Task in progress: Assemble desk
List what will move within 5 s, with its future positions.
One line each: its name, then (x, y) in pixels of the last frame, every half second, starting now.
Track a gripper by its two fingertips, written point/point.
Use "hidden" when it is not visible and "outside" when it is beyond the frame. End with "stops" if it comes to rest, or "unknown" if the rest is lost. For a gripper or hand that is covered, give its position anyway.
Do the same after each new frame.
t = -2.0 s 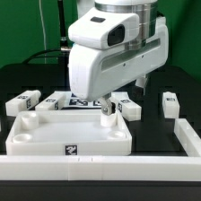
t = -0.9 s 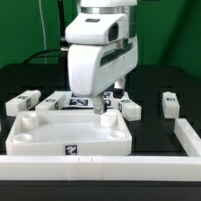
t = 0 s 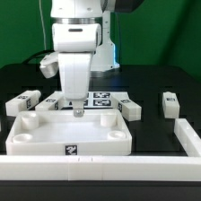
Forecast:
white square tabletop: (69, 133) (69, 133) (69, 133) (69, 133) (69, 134) (73, 134) (101, 140) (118, 140) (128, 141) stops
gripper: (79, 114)/(80, 103) (77, 116)/(77, 104) (78, 124)/(77, 111) (78, 120)/(77, 115) (78, 118)/(78, 117) (81, 118)/(81, 117) (108, 125)/(108, 124) (130, 125)/(130, 124) (132, 126)/(132, 124) (123, 130)/(122, 116) (129, 107)/(133, 96)

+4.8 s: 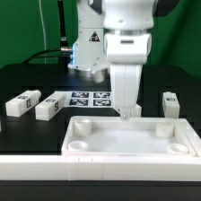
gripper: (124, 122)/(124, 108) (146, 99)/(154, 89) (148, 100)/(158, 90) (147, 97)/(173, 92) (146, 98)/(177, 96) (158, 99)/(189, 100) (158, 101)/(188, 101) (155, 100)/(185, 100) (153, 103)/(182, 103) (158, 109)/(186, 109) (167, 109)/(179, 109)

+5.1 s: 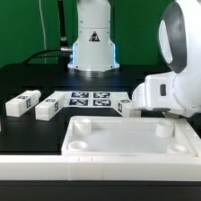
white table leg: (170, 105) (165, 99) (164, 83) (168, 79) (175, 77) (181, 74) (185, 76) (185, 81) (186, 85) (184, 91) (185, 99)
gripper: (166, 110)/(178, 110) (161, 103)/(174, 103) (161, 89)/(175, 89) (163, 78)/(177, 77) (169, 69)/(186, 68) (175, 61)/(193, 59) (181, 56)/(199, 54) (178, 56)/(198, 54) (178, 58)/(198, 56) (175, 59)/(195, 57) (175, 67)/(195, 65)

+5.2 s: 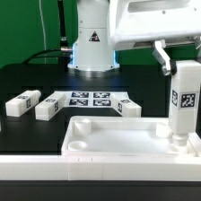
white table leg: (186, 102) (185, 108) (183, 111) (184, 111) (183, 108) (183, 108) (182, 110) (182, 112) (182, 115) stops
gripper: (175, 73)/(194, 71) (174, 80)/(193, 77) (172, 82)/(191, 80) (175, 82)/(194, 80) (175, 80)/(194, 78) (174, 78)/(192, 76) (173, 85)/(191, 83) (174, 88)/(192, 86) (165, 89)/outside (166, 82)/outside (166, 75)/outside

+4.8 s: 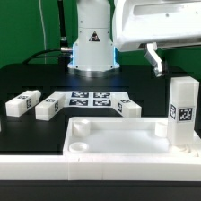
gripper: (167, 73)/outside (158, 80)/(199, 76) (164, 86)/outside (164, 90)/outside (166, 97)/(199, 89) (173, 95)/(191, 91) (171, 95)/(191, 93) (172, 93)/(192, 95) (174, 91)/(191, 95) (168, 90)/outside (161, 93)/outside

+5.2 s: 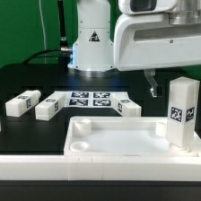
gripper: (162, 94)/outside (164, 98)/outside (168, 98)/(193, 90) (173, 96)/(188, 92) (171, 95)/(191, 93) (171, 94)/(191, 95) (172, 93)/(190, 97) (165, 93)/outside (166, 96)/outside (167, 99)/outside (170, 99)/(199, 91)

